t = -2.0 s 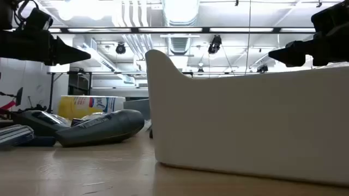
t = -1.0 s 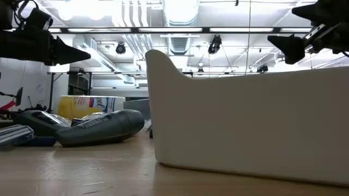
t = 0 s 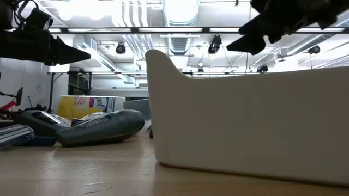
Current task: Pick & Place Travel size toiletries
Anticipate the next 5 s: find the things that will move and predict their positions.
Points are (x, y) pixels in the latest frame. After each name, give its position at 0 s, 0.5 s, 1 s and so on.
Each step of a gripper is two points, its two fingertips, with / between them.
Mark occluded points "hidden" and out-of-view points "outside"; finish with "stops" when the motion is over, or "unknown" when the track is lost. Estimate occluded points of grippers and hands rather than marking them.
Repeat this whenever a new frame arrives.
small dark gray bottle: (170, 130) (170, 130) (170, 130) (170, 130) (170, 130) (169, 130) (168, 130) (167, 129) (166, 129) (163, 129) (162, 129)
robot's right gripper: (238, 34)/(227, 49) (238, 35)/(225, 47) (223, 59)/(216, 69) (193, 73)/(189, 78) (186, 101)/(183, 101) (186, 109)/(183, 108) (185, 111)/(183, 110) (183, 111)/(182, 110) (172, 105)/(174, 107) (168, 111)/(166, 110) (178, 116)/(173, 115)

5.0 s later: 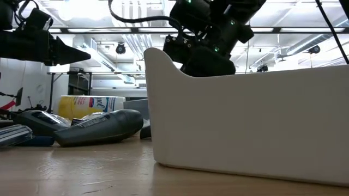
small dark gray bottle: (162, 129) (162, 129) (163, 125) (166, 117) (179, 128) (177, 130) (177, 130) (177, 130) (177, 130) (177, 130) hidden
white plastic bin: (251, 120) (256, 113) (259, 114) (261, 120) stops
robot's right gripper: (178, 116)/(173, 115) (192, 127)/(182, 127) (192, 129)/(185, 128) (196, 115)/(189, 115) (200, 63)/(194, 66) (195, 55)/(193, 57) (190, 80)/(186, 84) (186, 104)/(181, 107) (194, 126)/(185, 128) (197, 130)/(189, 130) (210, 130)/(200, 130)

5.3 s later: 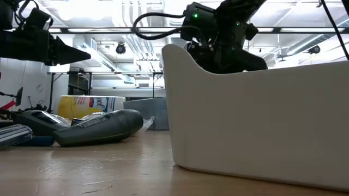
small dark gray bottle: hidden (210, 53) (216, 44) (222, 53) hidden hidden hidden hidden hidden hidden hidden
robot's right gripper: (212, 115)/(202, 116) (211, 73)/(204, 77) (221, 39)/(216, 45) (224, 53)/(223, 56) (225, 83)/(225, 85) (229, 102)/(228, 103) (230, 106)/(229, 107) (230, 105)/(228, 107) (219, 95)/(219, 97) (205, 80)/(202, 82) (203, 79)/(202, 82)

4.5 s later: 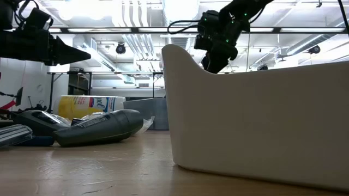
robot's left gripper: (88, 62)/(89, 62) (88, 62)/(89, 62) (88, 62)/(89, 62) (88, 62)/(89, 62) (88, 62)/(89, 62) (88, 62)/(89, 62) (89, 60)/(89, 62) (89, 60)/(89, 60) (90, 59)/(90, 58) (99, 67)/(98, 67) (107, 74)/(105, 75)
robot's right gripper: (205, 80)/(202, 82) (203, 79)/(202, 82) (196, 71)/(195, 76) (190, 63)/(188, 71) (178, 66)/(177, 75) (182, 81)/(180, 88) (201, 82)/(194, 87) (214, 61)/(209, 67) (219, 49)/(214, 58) stops

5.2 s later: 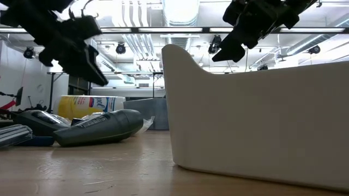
white printed toiletry packet: hidden hidden hidden hidden hidden (124, 93) (142, 98) (160, 103) (166, 108) (166, 113) (165, 118)
robot's left gripper: (106, 82)/(104, 84) (106, 96)/(104, 99) (119, 107)/(120, 110) (121, 124)/(123, 128) (122, 117)/(122, 117) (122, 80)/(122, 80) (145, 56)/(145, 56) (158, 83)/(158, 83) (163, 97)/(164, 97) (162, 101)/(162, 101) (159, 99)/(164, 101)
robot's right gripper: (220, 47)/(214, 60) (220, 47)/(214, 60) (220, 49)/(214, 59) (220, 50)/(214, 58) (220, 51)/(215, 58) (220, 52)/(215, 58) (219, 52)/(215, 57) stops

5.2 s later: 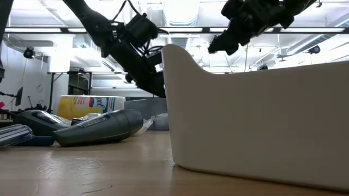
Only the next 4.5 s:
clear bag with white contents: (134, 125) (134, 125) (134, 125) (134, 125) (135, 125) (138, 126) (141, 127) (143, 127) (142, 126) (140, 125)
robot's left gripper: (160, 93)/(165, 95) (160, 91)/(162, 94) (121, 96)/(121, 98) (102, 113)/(100, 117) (103, 121)/(101, 123) (109, 121)/(107, 123) (120, 116)/(119, 118) (122, 126)/(121, 127) (122, 126)/(122, 126) (123, 122)/(123, 122)
robot's right gripper: (211, 46)/(209, 49) (204, 22)/(202, 26) (204, 21)/(203, 25) stops

